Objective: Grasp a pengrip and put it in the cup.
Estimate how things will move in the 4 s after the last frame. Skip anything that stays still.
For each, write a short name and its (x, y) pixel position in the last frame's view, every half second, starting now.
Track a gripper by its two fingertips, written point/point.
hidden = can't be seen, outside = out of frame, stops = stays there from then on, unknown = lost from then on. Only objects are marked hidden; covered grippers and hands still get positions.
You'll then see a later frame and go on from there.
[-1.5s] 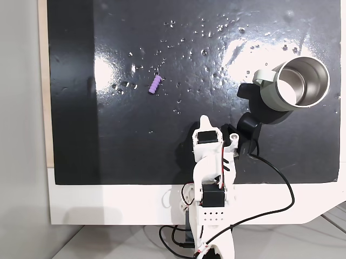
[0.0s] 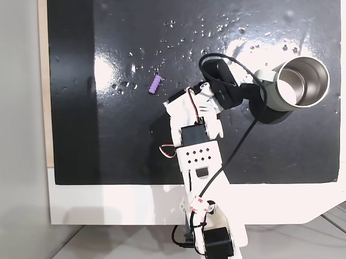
gripper: (185, 97)/(185, 97) (178, 82)/(178, 82) (165, 83)/(156, 73) (153, 88)/(142, 81) (156, 89)/(145, 83) (158, 89)/(158, 89) (182, 87)/(181, 86) (258, 82)/(257, 82) (307, 74)/(307, 74)

